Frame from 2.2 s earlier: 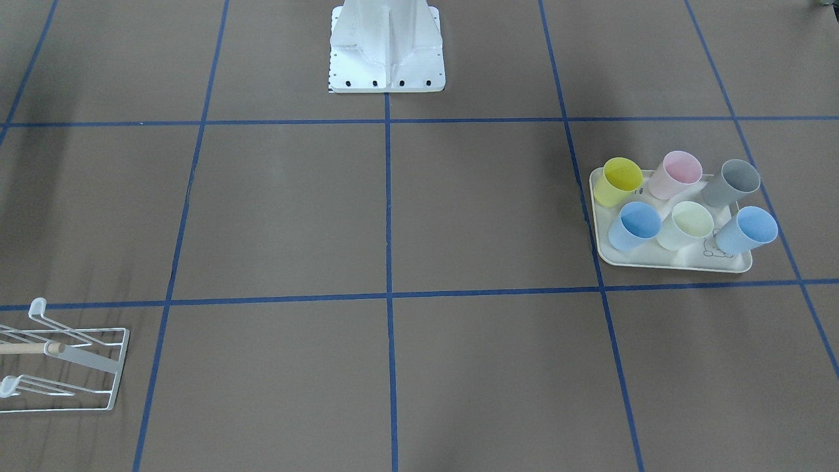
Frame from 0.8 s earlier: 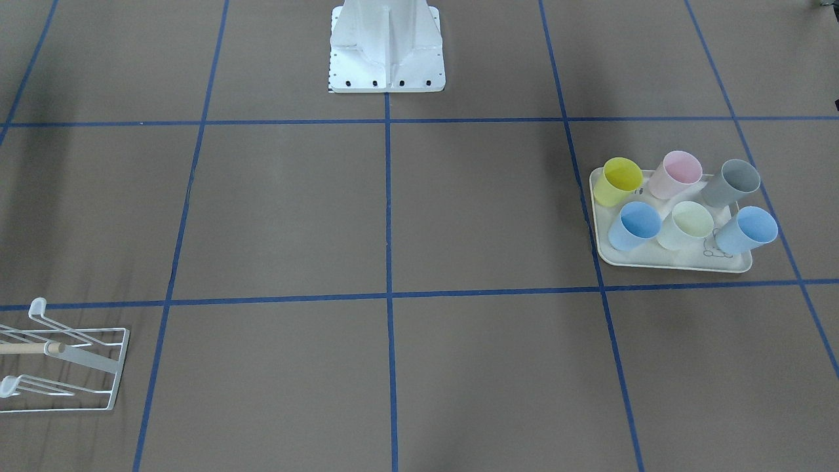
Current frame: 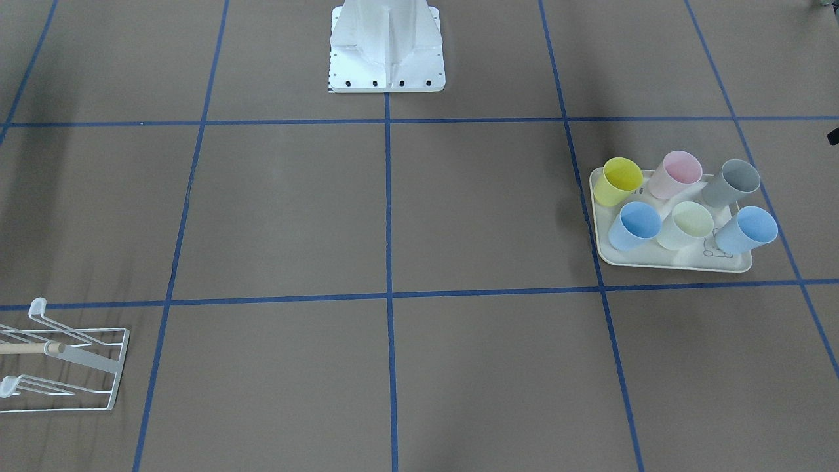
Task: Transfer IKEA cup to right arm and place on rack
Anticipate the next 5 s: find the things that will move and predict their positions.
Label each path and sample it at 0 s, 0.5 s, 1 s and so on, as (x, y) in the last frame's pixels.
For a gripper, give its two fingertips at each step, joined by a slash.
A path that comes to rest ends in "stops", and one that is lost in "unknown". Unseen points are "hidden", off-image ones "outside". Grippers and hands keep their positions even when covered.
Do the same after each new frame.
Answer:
grey cup: (732, 184) (732, 184) (732, 184) (732, 184) (732, 182) (734, 180) (735, 178) (740, 166) (747, 146) (691, 138) (593, 140)
robot's left gripper: outside/(831, 139) (836, 171)/(796, 168) (804, 176)/(764, 173) (787, 176)/(748, 173) (778, 181)/(743, 178) (763, 188)/(747, 187) (752, 183)/(751, 182) (776, 162)/(775, 162) (783, 130)/(782, 130) (717, 135)/(716, 135) (617, 141)/(616, 141)
robot's right gripper: outside outside outside outside outside outside outside outside outside (45, 191)/outside (155, 213)/(106, 238)

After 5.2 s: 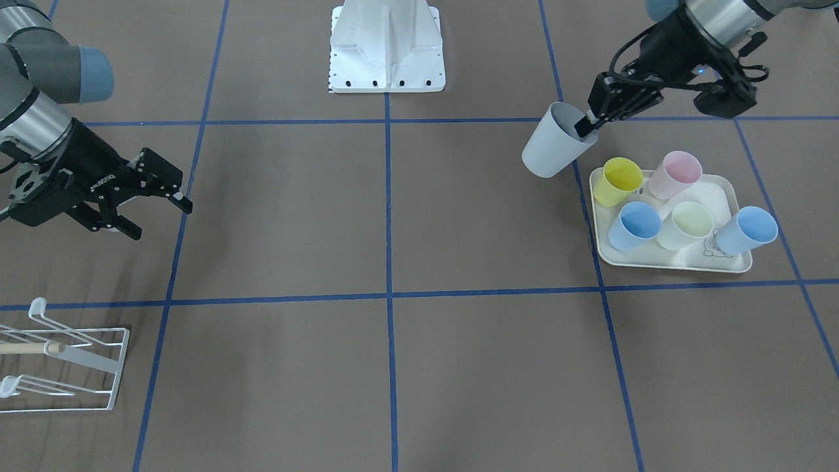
grey cup: (558, 140) (507, 123) (457, 106) (434, 103) (427, 84) (429, 55) (428, 36) (427, 21) (423, 18) stops
robot's left gripper: (581, 134)/(580, 134) (497, 117)/(496, 117) (479, 105)/(478, 105) (452, 99)/(452, 99) (445, 90)/(445, 90) (447, 51)/(447, 51) (448, 29)/(448, 29) (443, 11)/(443, 11) (441, 7)/(441, 7) stops
robot's right gripper: (188, 211)/(140, 235) (264, 185)/(221, 211) (311, 148)/(276, 181) (348, 97)/(322, 138) (367, 47)/(353, 98) (387, 18)/(379, 70) (388, 8)/(384, 63) outside/(392, 51) outside/(395, 46) outside/(400, 45) outside/(402, 43)

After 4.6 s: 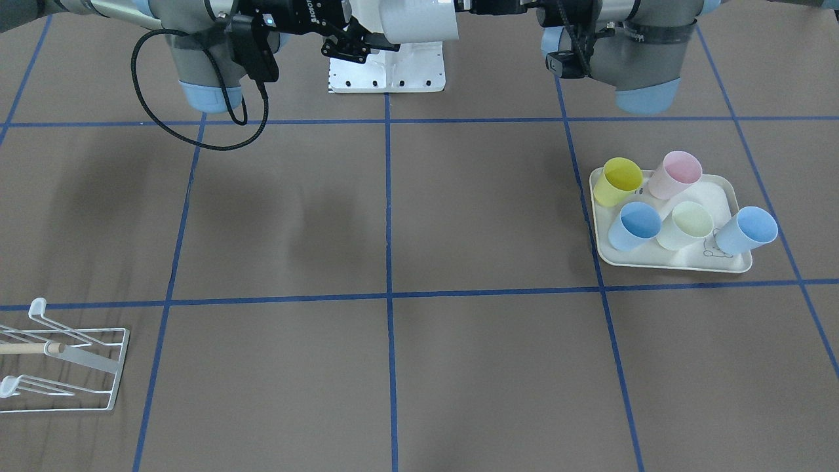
grey cup: (419, 14) (419, 14) (418, 13) (417, 12) (421, 10) (394, 40) (358, 78) (299, 121) (178, 178) (58, 235) (27, 257)
robot's left gripper: (437, 5)/(437, 5) (435, 5)/(435, 5) (434, 2)/(434, 3) (434, 3)/(434, 3) (430, 5)/(430, 5) (442, 4)/(445, 6) (485, 38)/(494, 37) (525, 114)/(524, 107) (571, 173)/(557, 172) (615, 202)/(594, 209) (632, 211)/(607, 220)
robot's right gripper: outside/(400, 44) outside/(402, 42) outside/(402, 43) outside/(407, 42) outside/(411, 38) outside/(405, 36) (366, 13)/(372, 57) (299, 119)/(289, 155) (153, 186)/(127, 214) (43, 231)/outside (8, 243)/outside

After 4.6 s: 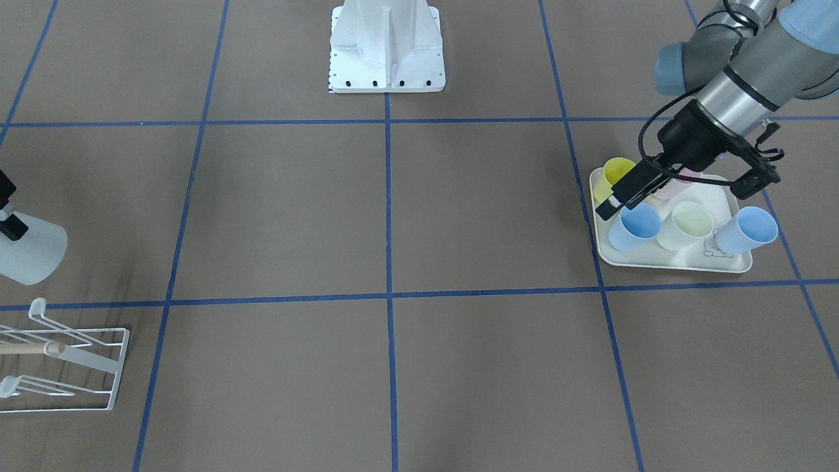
grey cup: (29, 249) (27, 259) (25, 270) (24, 280) (27, 290) (30, 300) (37, 307) (46, 312) (54, 317) stops
robot's left gripper: (623, 206)/(600, 215) (632, 211)/(607, 221) (632, 211)/(607, 221) (632, 211)/(607, 221) (632, 210)/(606, 220) (631, 206)/(606, 214) (631, 205)/(606, 214) (630, 205)/(605, 213) (631, 203)/(606, 212) (668, 176)/(638, 183) (723, 159)/(687, 166)
robot's right gripper: (23, 235)/outside (9, 247)/outside (11, 264)/outside (20, 280)/outside (20, 296)/outside (30, 301)/outside (42, 312)/outside (49, 314)/(2, 321) (51, 312)/outside (47, 303)/outside (45, 288)/outside

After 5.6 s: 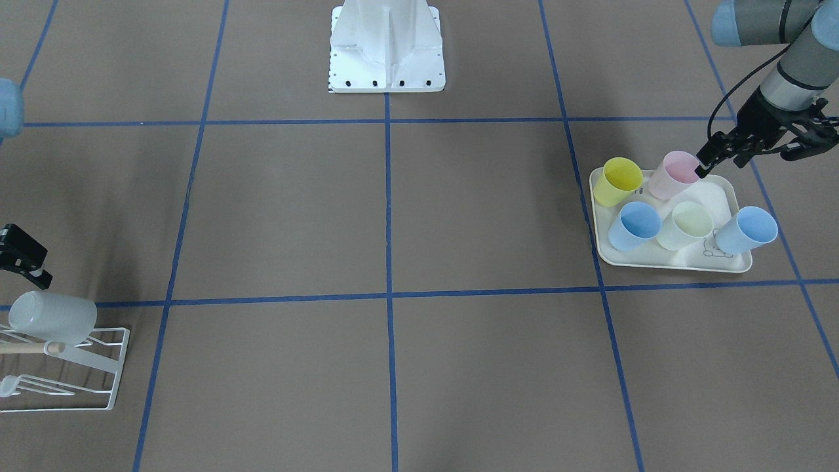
pink cup: (675, 176) (675, 176) (675, 176) (678, 165) (683, 143) (647, 128) (572, 121) (511, 96) (453, 68) (397, 41) (394, 30)
robot's left gripper: (736, 166)/(699, 175) (727, 168)/(694, 176) (706, 170)/(686, 175) (683, 163)/(682, 163) (705, 136)/(704, 136) (682, 129)/(681, 129) (601, 123)/(600, 123) (480, 73)/(479, 73) (442, 64)/(441, 64) (421, 43)/(421, 43) (426, 20)/(426, 20)
robot's right gripper: (45, 284)/outside (49, 283)/outside (58, 277)/(1, 289) (63, 271)/(6, 284) (66, 267)/(10, 279) (95, 253)/(42, 265) (178, 209)/(142, 225) (223, 134)/(199, 166) (271, 69)/(259, 111) (318, 20)/(316, 69) outside/(334, 49)

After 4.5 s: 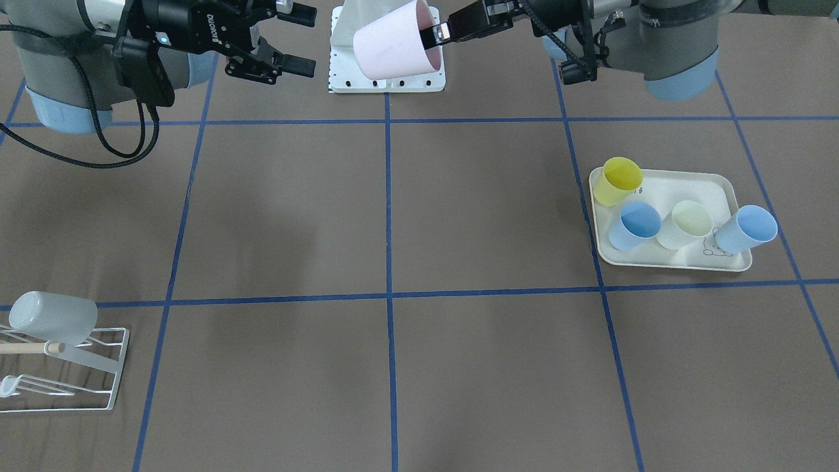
pink cup: (397, 42) (394, 31) (392, 19) (388, 10) (383, 7) (377, 3) (374, 1) (374, 1) (369, 2) (349, 18) (234, 106)
robot's left gripper: (421, 44)/(421, 44) (426, 21)/(426, 21) (421, 8)/(421, 8) outside outside outside outside outside outside (463, 23)/(472, 23) (543, 105)/(544, 97)
robot's right gripper: (316, 22)/(315, 70) outside/(333, 49) outside/(346, 37) outside/(354, 32) outside/(360, 28) outside/(362, 27) outside/(364, 27) outside/(366, 20) outside/(363, 17) outside/(342, 36) (266, 103)/(255, 140)

